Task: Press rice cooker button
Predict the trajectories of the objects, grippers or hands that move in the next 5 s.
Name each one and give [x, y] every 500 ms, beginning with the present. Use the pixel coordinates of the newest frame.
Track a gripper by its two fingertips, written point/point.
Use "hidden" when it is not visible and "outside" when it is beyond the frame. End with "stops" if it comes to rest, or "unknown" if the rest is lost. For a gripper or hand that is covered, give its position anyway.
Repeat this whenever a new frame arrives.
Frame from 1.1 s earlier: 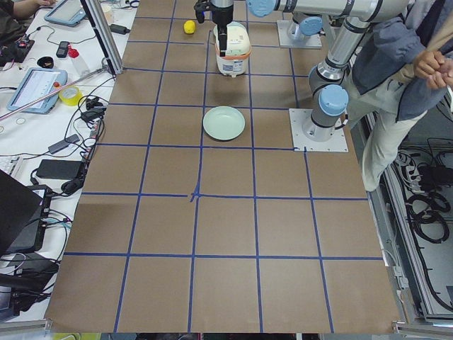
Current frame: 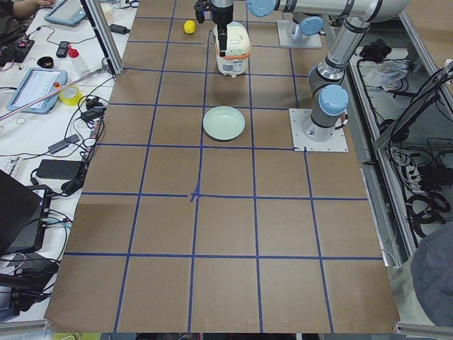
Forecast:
right gripper: [226, 17]/[224, 17] [226, 17]/[224, 17] [226, 17]/[224, 17] [226, 17]/[224, 17] [226, 17]/[225, 17] [226, 17]/[225, 17] [228, 19]/[226, 19] [230, 21]/[229, 21] [232, 25]/[230, 25] stops

